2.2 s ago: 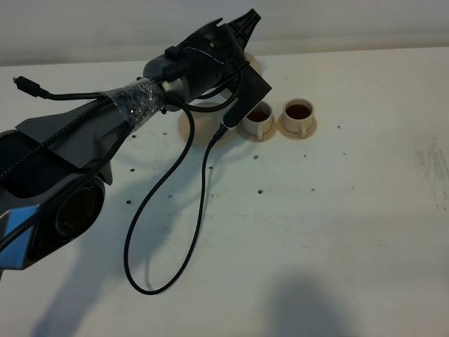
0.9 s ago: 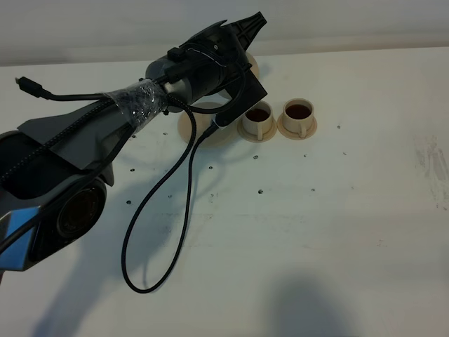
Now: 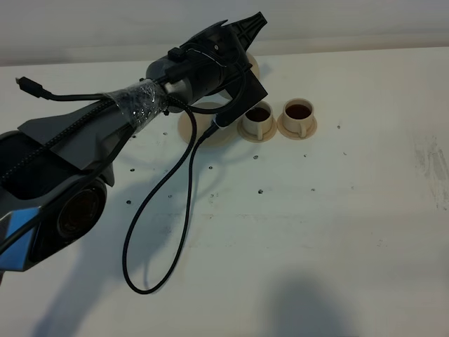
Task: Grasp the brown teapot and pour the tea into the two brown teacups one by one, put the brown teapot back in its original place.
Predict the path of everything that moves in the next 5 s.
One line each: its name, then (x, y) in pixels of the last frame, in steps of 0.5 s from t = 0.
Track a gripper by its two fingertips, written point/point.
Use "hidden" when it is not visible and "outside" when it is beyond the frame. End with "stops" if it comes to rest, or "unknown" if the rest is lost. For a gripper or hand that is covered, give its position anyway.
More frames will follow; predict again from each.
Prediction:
brown teapot: (235, 74) (229, 84) (222, 94) (216, 103) (210, 112) (235, 118) (245, 120) (237, 144) (219, 120) (206, 100) (204, 105)
black robot gripper: (229, 55)/(234, 62) (217, 66)/(224, 72) (206, 78)/(213, 83) (195, 93)/(202, 98) (184, 107)/(192, 112) (201, 121)/(208, 128) (211, 130)/(218, 135) (206, 156)/(214, 160) (192, 137)/(201, 141) (183, 120)/(193, 123) (184, 127)/(195, 129)

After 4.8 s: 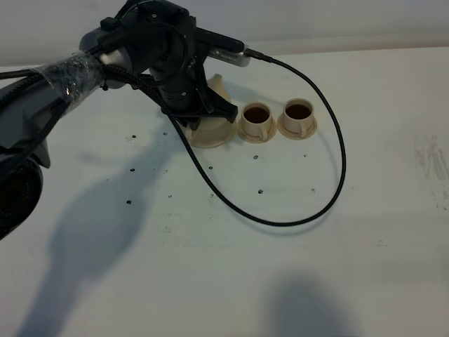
brown teapot: (206, 105) (200, 105) (208, 110) (207, 115) (206, 116) stops
black robot gripper: (185, 126)/(196, 129) (182, 127)/(192, 130) (189, 131)/(200, 134) (188, 135)/(199, 138) (182, 134)/(197, 138) (175, 133)/(195, 138) (127, 178)/(151, 180) (69, 235)/(96, 233) (34, 270)/(63, 265) outside outside

